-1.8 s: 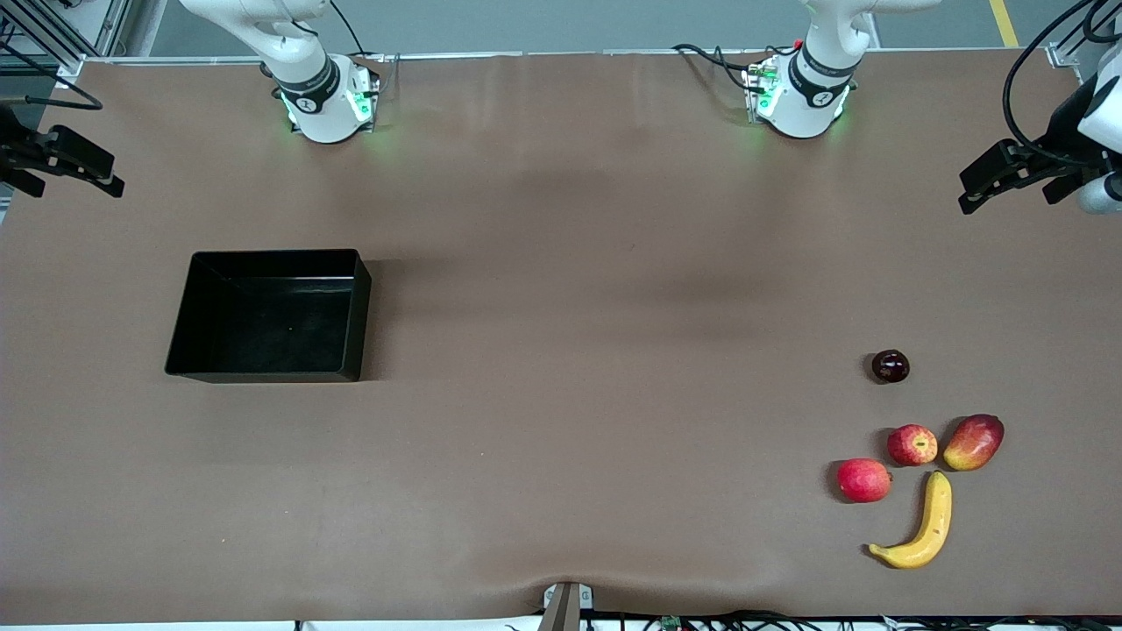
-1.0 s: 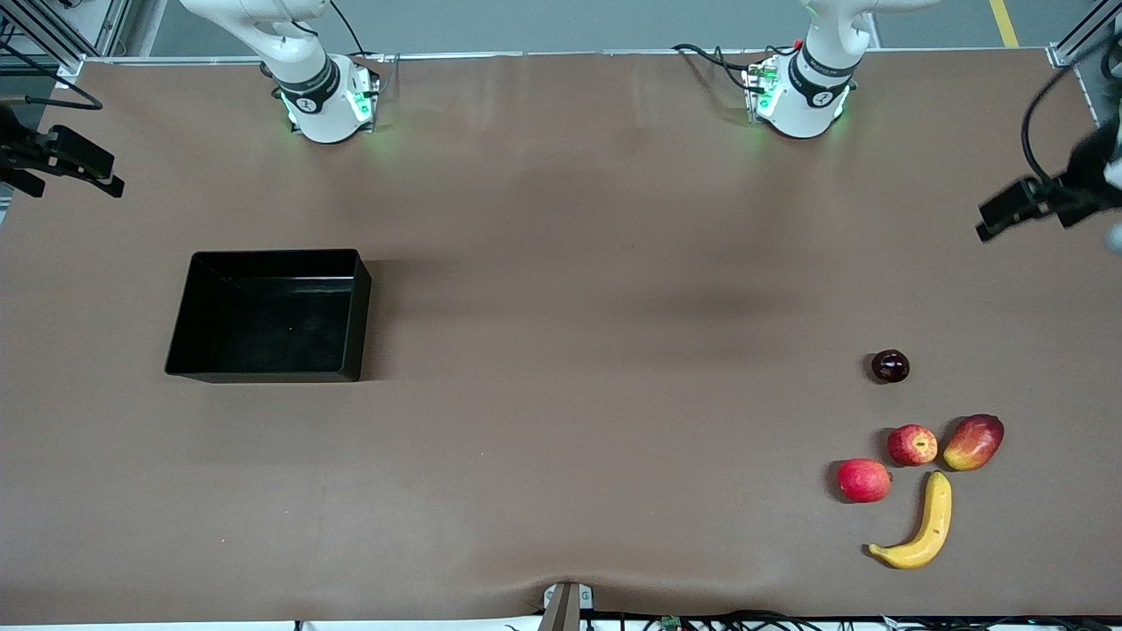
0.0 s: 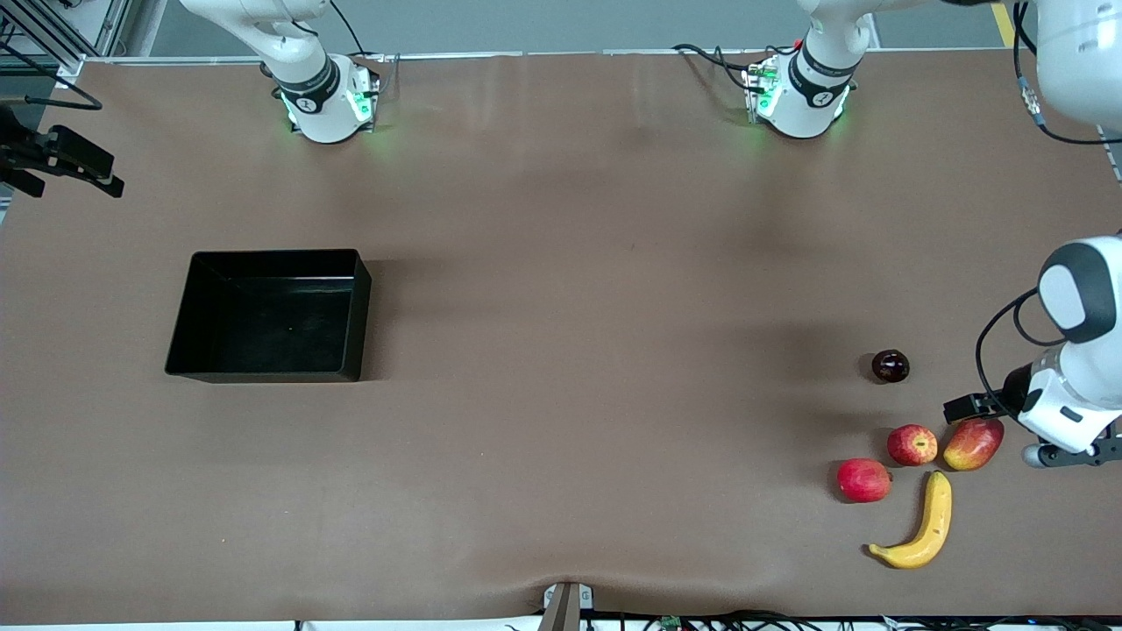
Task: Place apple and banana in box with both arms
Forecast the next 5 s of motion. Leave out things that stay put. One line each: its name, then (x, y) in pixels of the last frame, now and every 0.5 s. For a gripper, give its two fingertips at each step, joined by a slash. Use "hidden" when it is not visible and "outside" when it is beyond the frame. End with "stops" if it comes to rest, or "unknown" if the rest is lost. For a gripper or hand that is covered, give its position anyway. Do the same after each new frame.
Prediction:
black box: (270, 315) (270, 315) (270, 315) (270, 315) (270, 315) (270, 315) (270, 315) (270, 315) (279, 312) (295, 307) (362, 319)
red-yellow apple: (912, 445) (912, 445) (912, 445) (913, 446) (920, 450) (916, 444) (885, 425) (837, 412) (807, 407) (796, 406) (798, 406)
robot's left gripper: (949, 419)/(1005, 412) (925, 434)/(976, 430) (907, 437)/(957, 434) (892, 442)/(939, 440) (902, 448)/(936, 447) (893, 445)/(928, 446) (876, 416)/(914, 415) (800, 406)/(836, 401) (787, 406)/(821, 396) (774, 404)/(809, 395) (774, 405)/(808, 397)
robot's right gripper: (45, 190)/(118, 190) (44, 191)/(118, 191) (39, 195)/(112, 196) (27, 196)/(99, 197) (26, 211)/(96, 211) (65, 279)/(123, 282) (137, 322)/(185, 320) (145, 308)/(186, 307) (179, 303)/(189, 303) (202, 296)/(204, 296) (256, 298)/(258, 299)

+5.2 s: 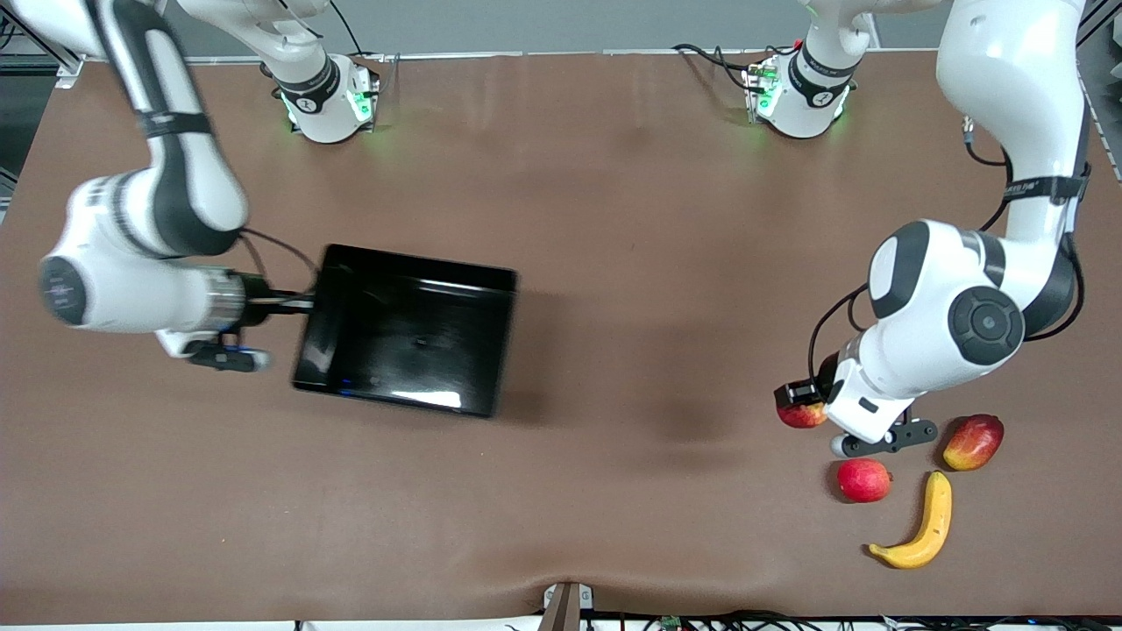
black box: (407, 330) (545, 347) (567, 348) (589, 349) (598, 349) stops
red-yellow apple: (803, 407) (778, 379) hidden hidden hidden hidden (636, 337) stops
robot's left gripper: (781, 402)/(817, 395) (759, 373)/(796, 368) (711, 343)/(747, 342) (635, 330)/(669, 336) (625, 331)/(656, 337) (620, 335)/(667, 343) (734, 371)/(793, 376) (861, 414)/(917, 431) (915, 455)/(970, 475) (904, 477)/(956, 495) (911, 493)/(965, 513)
robot's right gripper: (317, 303)/(319, 303) (458, 314)/(461, 314) (515, 322)/(519, 323) (441, 325)/(482, 330) (232, 329)/(289, 333) (122, 315)/(177, 318) (120, 325)/(175, 328) (24, 262)/(99, 257) (35, 199)/(107, 195) (46, 199)/(116, 195) (45, 199)/(116, 194)

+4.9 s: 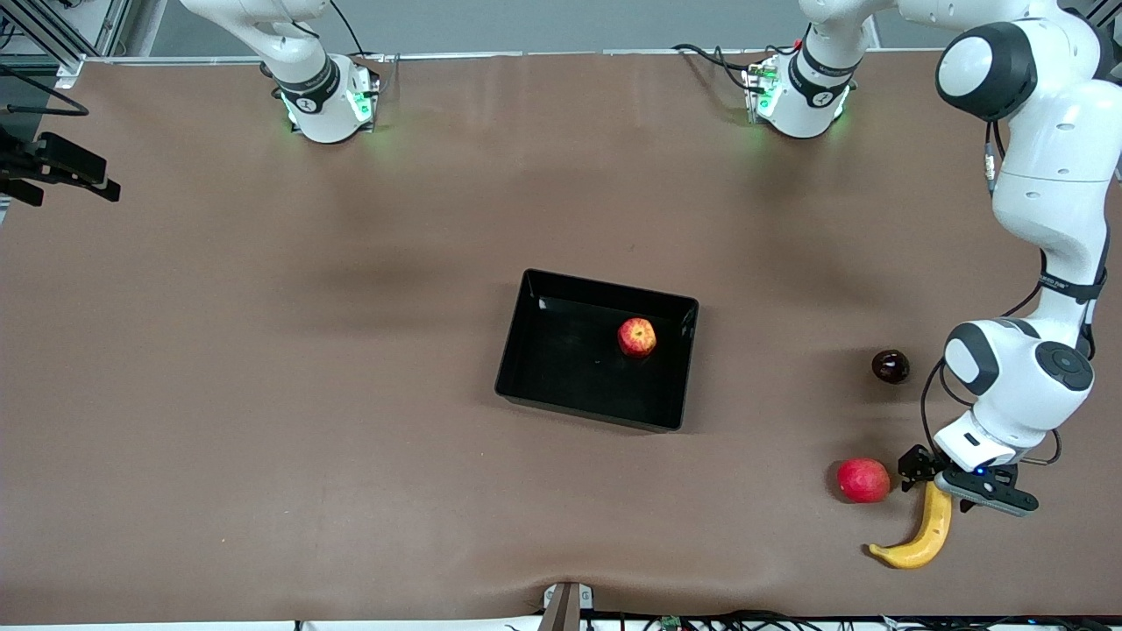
yellow banana: (926, 528) (926, 528) (919, 530) (913, 533) (917, 533) (910, 522) (832, 483) (716, 425) (601, 366) (589, 360) (578, 354)
robot's left gripper: (907, 490)/(961, 508) (919, 505)/(970, 524) (927, 516)/(949, 524) (917, 520)/(939, 529) (923, 515)/(946, 526) (921, 506)/(944, 517) (852, 461)/(874, 471) (695, 381)/(716, 387) (611, 332)/(631, 335) (581, 324)/(600, 325) (581, 328)/(599, 328)

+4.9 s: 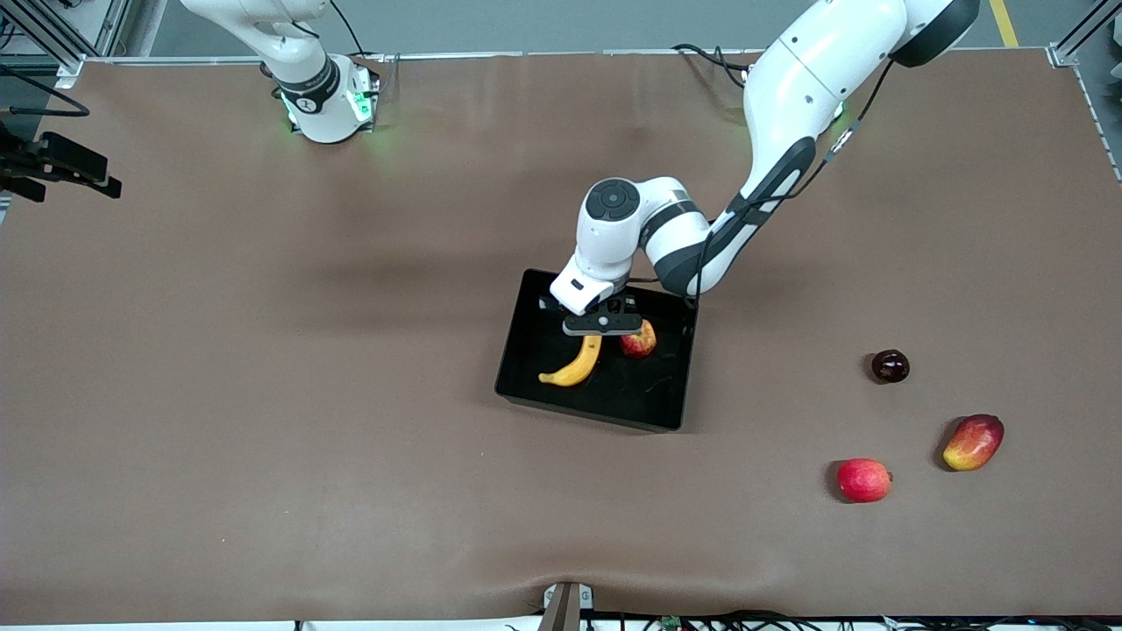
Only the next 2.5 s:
robot's left gripper: (582, 327)/(600, 327) (575, 329)/(594, 328) (586, 354)/(634, 347) (685, 351)/(747, 341) (827, 333)/(895, 324) (897, 295)/(972, 289)

